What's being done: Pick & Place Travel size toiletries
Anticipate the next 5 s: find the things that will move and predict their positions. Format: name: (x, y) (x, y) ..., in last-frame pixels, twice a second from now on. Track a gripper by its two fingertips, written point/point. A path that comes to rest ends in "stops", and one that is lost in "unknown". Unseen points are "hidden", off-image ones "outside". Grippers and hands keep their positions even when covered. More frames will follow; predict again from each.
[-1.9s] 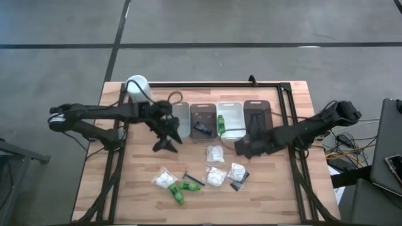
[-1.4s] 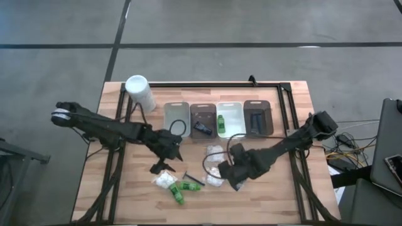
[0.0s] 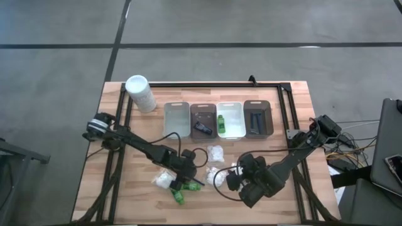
dark disposable razor: (193, 179) (192, 178) (194, 175) (202, 171) (210, 166) stops
robot's left gripper: (194, 174)/(190, 181) (192, 177)/(192, 178) (191, 174)/(190, 175) (199, 166)/(198, 167) (206, 165)/(206, 167) stops
robot's right gripper: (229, 170)/(241, 163) (229, 171)/(240, 165) (225, 183)/(233, 176) (219, 178)/(225, 165) (214, 174)/(220, 157) (214, 171)/(218, 158) (215, 170)/(219, 162) (216, 169)/(218, 165) stops

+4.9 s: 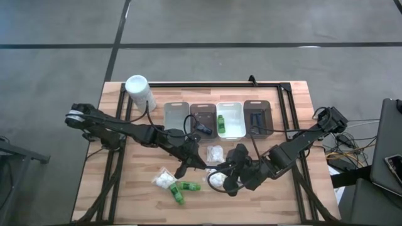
dark disposable razor: (212, 167) (214, 165) (228, 153) (251, 132) hidden hidden hidden (259, 124) stops
robot's left gripper: (206, 166)/(205, 167) (207, 165)/(206, 167) (208, 156)/(206, 168) (199, 146)/(196, 157) (195, 133)/(192, 143) (187, 134)/(185, 144) (183, 142)/(180, 151) (178, 152)/(176, 161) (174, 163)/(170, 173) (169, 174)/(163, 185) (178, 186)/(170, 195)
robot's right gripper: (217, 168)/(217, 167) (217, 168)/(217, 167) (229, 156)/(230, 156) (258, 138)/(259, 138) (260, 123)/(261, 123) (259, 122)/(264, 122) (247, 133)/(258, 133) (238, 155)/(249, 153) (224, 165)/(235, 159) (219, 180)/(229, 169) (220, 183)/(229, 172)

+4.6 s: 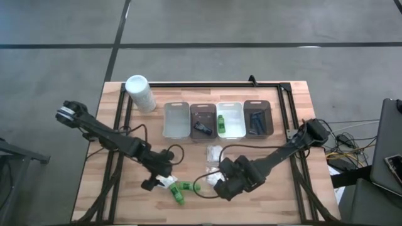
small green bottle: (177, 194) (178, 194) (179, 194) (181, 189) (188, 167) (194, 146) (199, 137) (203, 136) (206, 136) (210, 136) (214, 133)
robot's left gripper: (172, 176)/(165, 187) (179, 187)/(172, 197) (179, 186)/(172, 195) (178, 188)/(174, 193) (186, 163)/(185, 171) (190, 144)/(191, 151) (196, 135)/(197, 142) (199, 137)/(200, 144) (204, 137)/(205, 144) (206, 139)/(208, 145) (207, 135)/(208, 142)
robot's right gripper: (219, 180)/(229, 169) (221, 184)/(230, 173) (224, 188)/(233, 175) (225, 183)/(233, 172) (220, 166)/(229, 155) (207, 146)/(218, 139) (218, 142)/(229, 139) (204, 141)/(215, 136) (202, 139)/(213, 135) (204, 135)/(213, 132) (204, 135)/(211, 134)

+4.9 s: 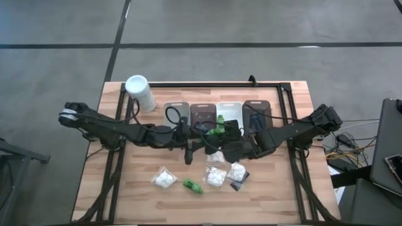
small green bottle: (214, 133) (214, 133) (221, 131) (227, 128) (231, 124) stops
small green bottle: (193, 186) (193, 186) (193, 186) (193, 186) (193, 186) (193, 186) (193, 186) (193, 186) (194, 188) (198, 191) (202, 184)
robot's left gripper: (207, 135)/(208, 142) (206, 134)/(208, 143) (199, 137)/(202, 150) (191, 146)/(193, 158) (185, 146)/(187, 158) (187, 147)/(188, 159) (187, 147)/(189, 159) (188, 164)/(184, 176) (190, 182)/(182, 193) (195, 182)/(191, 195) (200, 183)/(199, 196)
robot's right gripper: (204, 136)/(211, 134) (206, 135)/(209, 135) (215, 135)/(218, 135) (233, 126)/(236, 125) (228, 121)/(233, 121) (224, 120)/(234, 118) (229, 125)/(240, 121) (228, 143)/(236, 138) (231, 164)/(242, 157) (233, 171)/(245, 163) (233, 170)/(245, 162)

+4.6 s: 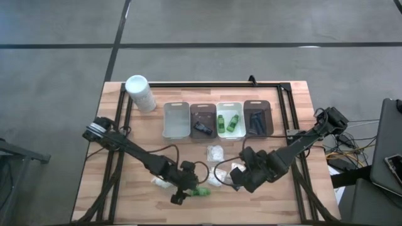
small green bottle: (199, 191) (203, 182) (207, 172) (213, 158) (218, 146) (219, 142) (220, 141) (231, 128) stops
robot's left gripper: (195, 184)/(191, 197) (200, 183)/(199, 196) (202, 182)/(202, 188) (213, 150)/(214, 157) (218, 142)/(219, 149) (218, 139)/(219, 145) (217, 138)/(220, 148) (201, 133)/(205, 146) (185, 128)/(191, 140) (174, 128)/(179, 139) (174, 148)/(173, 160)
robot's right gripper: (233, 171)/(245, 163) (234, 172)/(245, 163) (236, 174)/(246, 168) (224, 160)/(232, 155) (216, 148)/(225, 143) (217, 145)/(223, 143) (218, 143)/(221, 142) (231, 134)/(234, 132) (233, 124)/(235, 123) (225, 121)/(231, 117) (224, 111)/(232, 104)

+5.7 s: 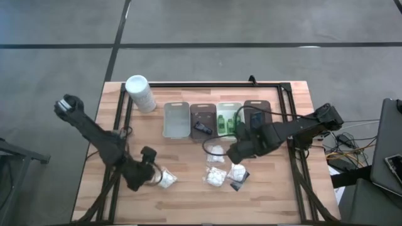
bag of cotton balls: (165, 179) (165, 179) (166, 179) (164, 173) (171, 141) (177, 122) (179, 119) (178, 118) (177, 117) (177, 118) (177, 122)
robot's left gripper: (157, 168)/(151, 180) (158, 172)/(154, 184) (160, 178)/(158, 184) (158, 173)/(158, 173) (164, 143)/(164, 143) (169, 118)/(169, 118) (171, 119)/(171, 119) (174, 119)/(175, 120) (169, 113)/(171, 115) (168, 109)/(172, 113) (189, 119)/(190, 126)

